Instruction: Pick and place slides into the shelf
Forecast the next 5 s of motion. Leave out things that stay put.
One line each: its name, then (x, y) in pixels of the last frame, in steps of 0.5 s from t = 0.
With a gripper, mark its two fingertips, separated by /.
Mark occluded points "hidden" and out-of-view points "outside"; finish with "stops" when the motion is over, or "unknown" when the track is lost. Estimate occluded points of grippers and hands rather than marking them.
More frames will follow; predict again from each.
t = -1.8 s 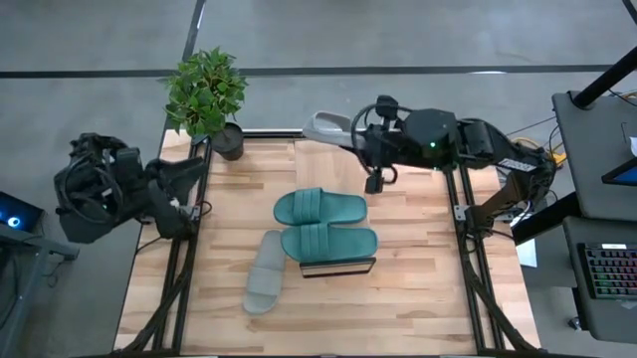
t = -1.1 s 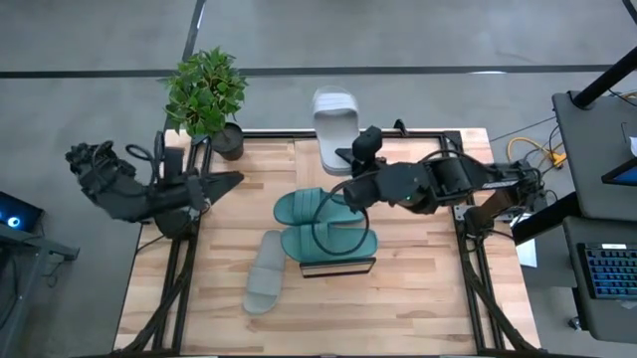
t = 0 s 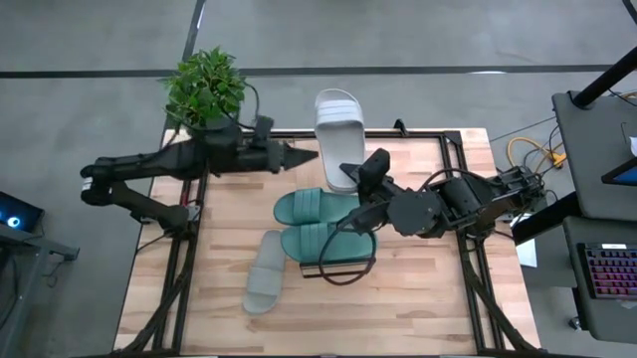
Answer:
grey slide sandal: (339, 141) (339, 142) (338, 141) (337, 139) (331, 143) (319, 154) (307, 165) (302, 171) (302, 174) stops
robot's left gripper: (313, 155)/(315, 154) (322, 147)/(323, 145) (332, 152)/(334, 148) (333, 145)/(333, 145) (332, 142)/(332, 142) (315, 144)/(314, 144) (296, 169)/(295, 169) (295, 171)/(294, 173) (296, 180)/(295, 182) stops
robot's right gripper: (343, 168)/(342, 166) (342, 169)/(341, 167) (337, 173)/(337, 171) (338, 172)/(337, 170) (339, 170)/(339, 160) (367, 151)/(373, 136) (390, 153)/(396, 137) (386, 151)/(392, 140) (368, 149)/(371, 140) (337, 144)/(339, 137) (320, 149)/(321, 144)

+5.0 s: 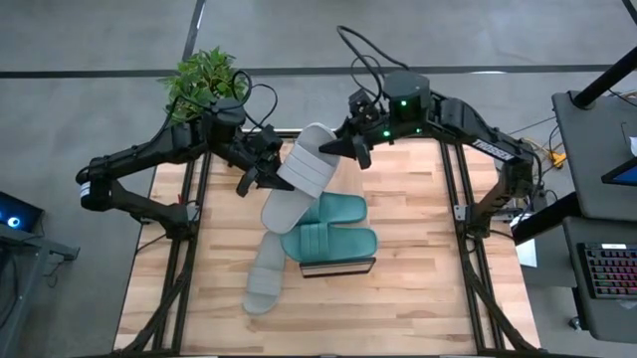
grey slide sandal: (301, 178) (300, 178) (303, 174) (326, 136) (332, 132) (337, 127) (343, 140) (348, 153) (343, 161) (334, 168) (329, 175)
robot's left gripper: (294, 183)/(292, 186) (292, 183)/(291, 186) (295, 179)/(288, 190) (282, 148)/(277, 167) (239, 109)/(244, 131) (244, 105)/(253, 126) (252, 100)/(265, 118) (255, 98)/(270, 115) (256, 98)/(271, 116) (246, 93)/(262, 112) (240, 91)/(256, 111)
robot's right gripper: (320, 149)/(321, 144) (321, 148)/(321, 146) (323, 139)/(324, 139) (352, 113)/(352, 113) (367, 95)/(368, 95) (373, 115)/(373, 115) (386, 130)/(386, 130) (381, 145)/(382, 146) (380, 154)/(380, 154) (364, 164)/(365, 165) (355, 177)/(355, 178)

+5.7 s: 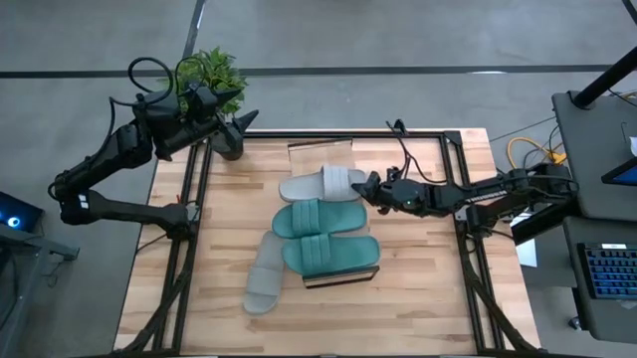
robot's left gripper: (240, 91)/(256, 111) (241, 91)/(257, 111) (241, 91)/(257, 111) (241, 90)/(258, 110) (239, 89)/(255, 108) (234, 88)/(250, 107) (233, 88)/(250, 107) (228, 87)/(245, 106) (213, 84)/(230, 104) stops
robot's right gripper: (351, 185)/(352, 187) (355, 181)/(358, 184) (375, 172)/(378, 172) (370, 159)/(371, 157) (339, 153)/(339, 153) (326, 155)/(326, 155) (329, 165)/(329, 165) (315, 160)/(315, 160) (295, 173)/(295, 173) (334, 154)/(334, 154) (360, 165)/(360, 165)

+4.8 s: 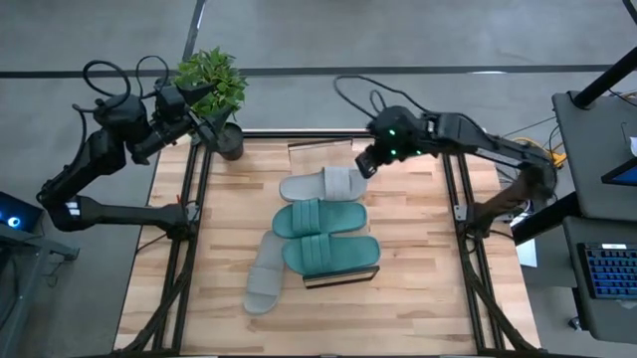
grey slide sandal: (323, 185) (323, 185) (323, 185) (323, 185) (324, 185) (329, 185) (335, 186) (340, 186) (341, 188) stops
robot's right gripper: (359, 156)/(359, 156) (368, 175)/(369, 175) (363, 179)/(370, 180) (362, 179)/(369, 180) (356, 180)/(360, 181) (358, 182)/(358, 182) (367, 180)/(368, 180) (376, 183)/(377, 183) (378, 186)/(378, 186) stops

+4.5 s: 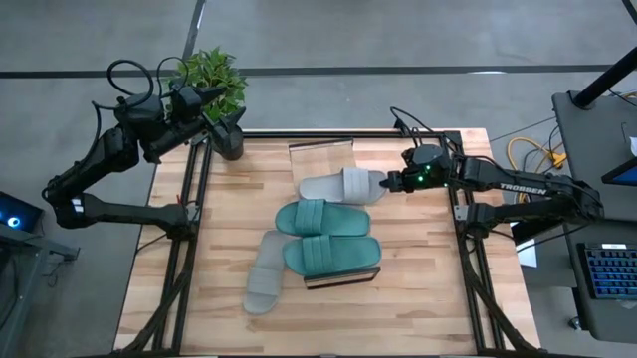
robot's left gripper: (227, 89)/(245, 108) (227, 89)/(244, 107) (226, 88)/(243, 106) (225, 86)/(243, 105) (225, 86)/(243, 105) (225, 86)/(243, 104) (234, 97)/(248, 118) (253, 171)/(253, 189) (244, 210)/(243, 224) (246, 212)/(245, 231) (250, 234)/(247, 255)
robot's right gripper: (380, 184)/(381, 184) (382, 185)/(382, 185) (381, 189)/(381, 189) (380, 191)/(383, 190) (379, 195)/(385, 193) (385, 198)/(391, 195) (394, 190)/(398, 187) (402, 168)/(404, 165) stops

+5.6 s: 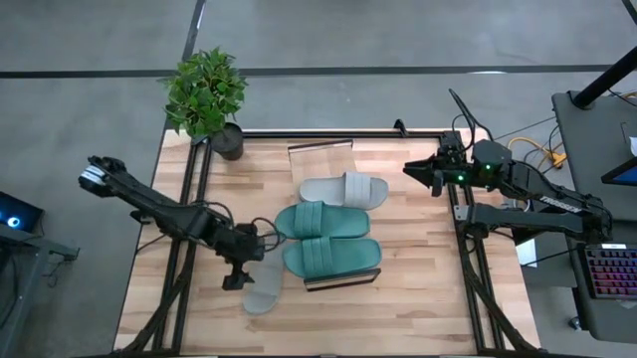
grey slide sandal: (266, 272) (266, 272) (266, 275) (257, 277) (249, 251) (242, 218) (240, 182) (253, 178) (264, 174) stops
robot's left gripper: (257, 260)/(252, 281) (260, 267)/(257, 287) (255, 277)/(253, 291) (246, 286)/(246, 286) (225, 279)/(225, 280) (230, 254)/(230, 254) (244, 196)/(244, 196) (257, 189)/(257, 189) (269, 186)/(269, 186) stops
robot's right gripper: (402, 169)/(404, 165) (402, 169)/(404, 165) (402, 169)/(404, 165) (402, 169)/(404, 165) (402, 168)/(404, 164) (402, 168)/(404, 165) (399, 149)/(398, 146) (365, 151)/(364, 148) (329, 156)/(331, 148) (306, 171)/(308, 163) (304, 170)/(307, 162)

